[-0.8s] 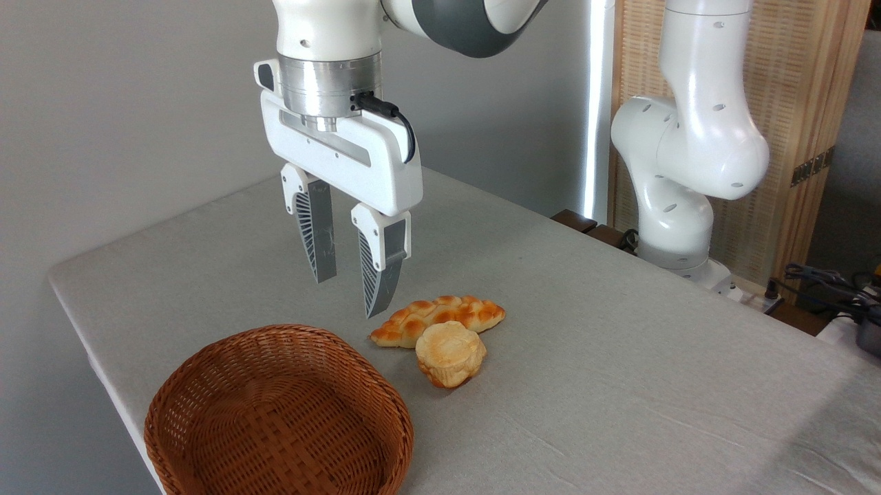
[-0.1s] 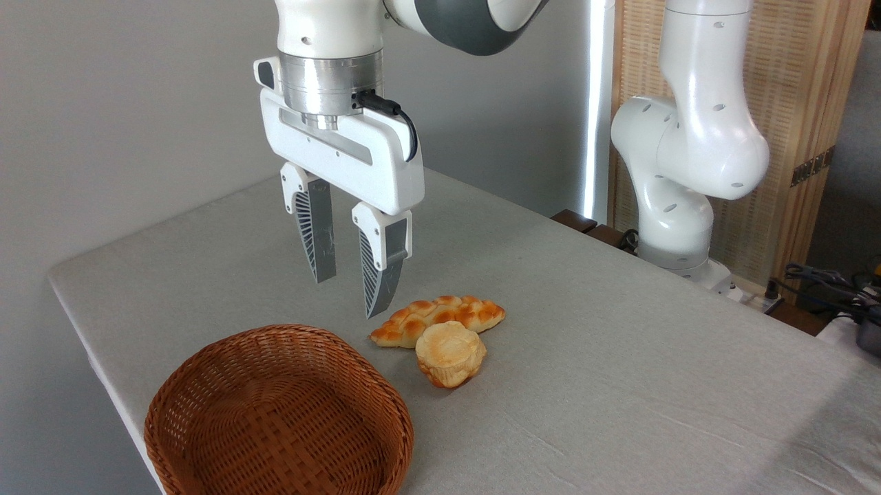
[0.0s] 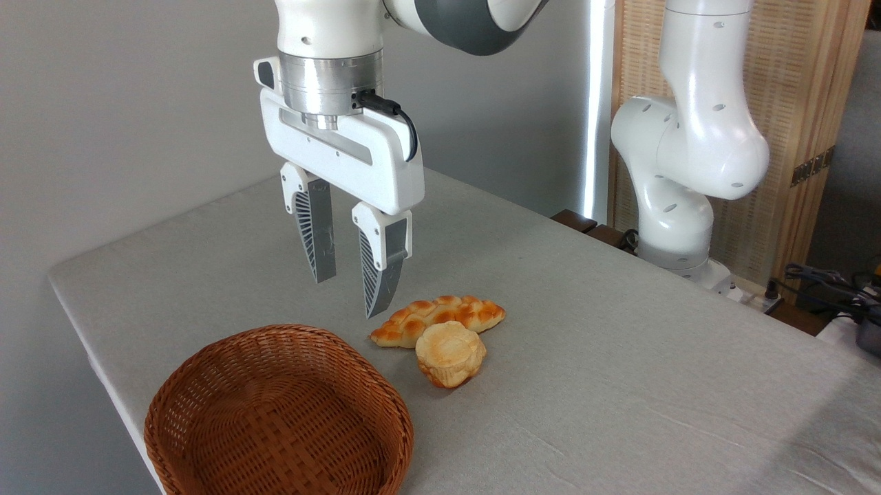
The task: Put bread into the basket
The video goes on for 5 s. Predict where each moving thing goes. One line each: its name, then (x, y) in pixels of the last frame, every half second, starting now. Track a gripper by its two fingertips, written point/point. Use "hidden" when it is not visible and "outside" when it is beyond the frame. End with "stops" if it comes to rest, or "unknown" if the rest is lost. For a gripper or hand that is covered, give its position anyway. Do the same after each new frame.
round golden bread roll: (450, 353) (450, 353) (450, 353) (450, 353) (450, 353) (449, 353) (449, 353) (443, 348) (409, 334) (348, 343) (306, 395)
robot gripper: (326, 281)/(374, 315) (326, 281)/(374, 315) (351, 279)/(401, 313) (392, 299)/(440, 334) (425, 317)/(471, 352) (426, 330)/(466, 361) (427, 343)/(462, 370) (420, 341)/(452, 366) (385, 326)/(414, 351) (332, 321)/(360, 349) (305, 339)/(338, 375)

